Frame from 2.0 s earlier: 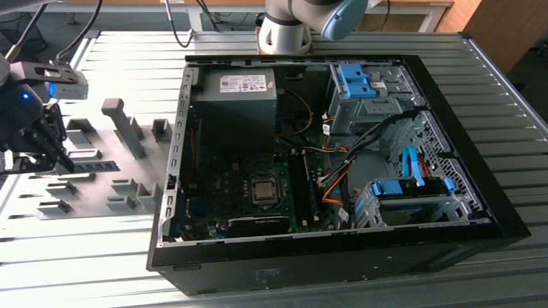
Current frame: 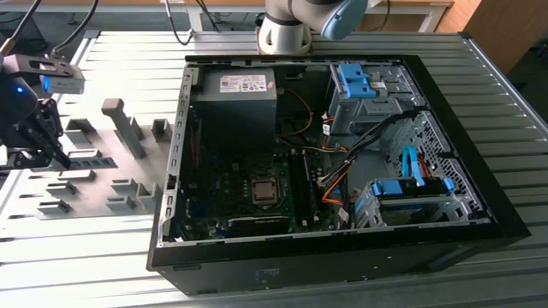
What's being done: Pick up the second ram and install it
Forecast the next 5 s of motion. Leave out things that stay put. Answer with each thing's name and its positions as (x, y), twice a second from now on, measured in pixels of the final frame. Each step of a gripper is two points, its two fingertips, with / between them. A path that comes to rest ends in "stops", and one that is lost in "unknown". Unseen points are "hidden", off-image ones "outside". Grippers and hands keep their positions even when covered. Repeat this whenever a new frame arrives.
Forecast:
RAM stick: (72, 164) (71, 163) (70, 162) (68, 161) (67, 160) (65, 158) (64, 156) (63, 155) (61, 153) stops
gripper: (67, 168)/(66, 171) (66, 167)/(65, 170) (64, 166)/(63, 168) (63, 165)/(62, 167) (62, 164)/(61, 166) (60, 162)/(59, 164) (59, 161)/(58, 163) (57, 159)/(56, 161) (55, 157)/(54, 160) stops

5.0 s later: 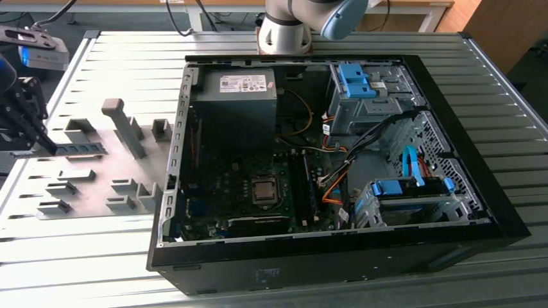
RAM stick: (58, 151) (56, 148) (53, 146) (51, 144) (48, 141) (44, 138) (40, 134) (36, 130) (30, 124) (24, 117) (17, 110)
gripper: (53, 155)/(52, 157) (51, 153)/(50, 155) (49, 151)/(48, 153) (47, 149)/(46, 151) (44, 146)/(43, 148) (42, 144)/(41, 146) (38, 140)/(37, 142) (34, 136)/(33, 138) (29, 131)/(28, 133) (23, 125)/(22, 127) (16, 118)/(14, 120)

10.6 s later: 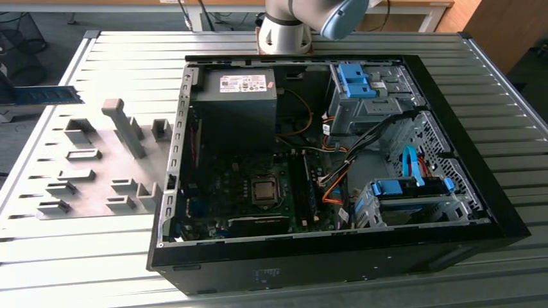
RAM stick: (16, 96) (19, 96) (21, 96) (23, 96) (25, 96) (27, 96) (30, 96) (32, 96) (35, 96) (38, 95) (42, 95)
gripper: (16, 104)/(15, 107) (18, 104)/(17, 107) (20, 104)/(19, 107) (23, 104)/(21, 107) (25, 104)/(23, 107) (28, 104)/(26, 107) (31, 104)/(29, 107) (32, 104)/(31, 106) (35, 104)/(34, 106) (38, 104)/(36, 106) (42, 104)/(41, 106)

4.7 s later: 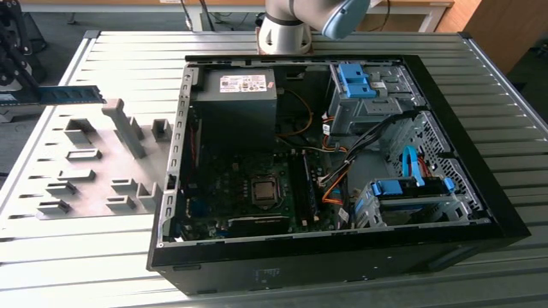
RAM stick: (39, 95) (44, 95) (47, 95) (51, 95) (55, 95) (62, 95) (68, 95) (74, 95) (80, 94) (86, 94) (91, 94)
gripper: (39, 104)/(38, 106) (44, 104)/(43, 106) (48, 104)/(47, 106) (51, 104)/(50, 106) (55, 104)/(54, 106) (60, 103)/(59, 106) (66, 103)/(65, 106) (72, 103)/(71, 106) (78, 103)/(77, 105) (84, 103)/(83, 105) (89, 103)/(88, 105)

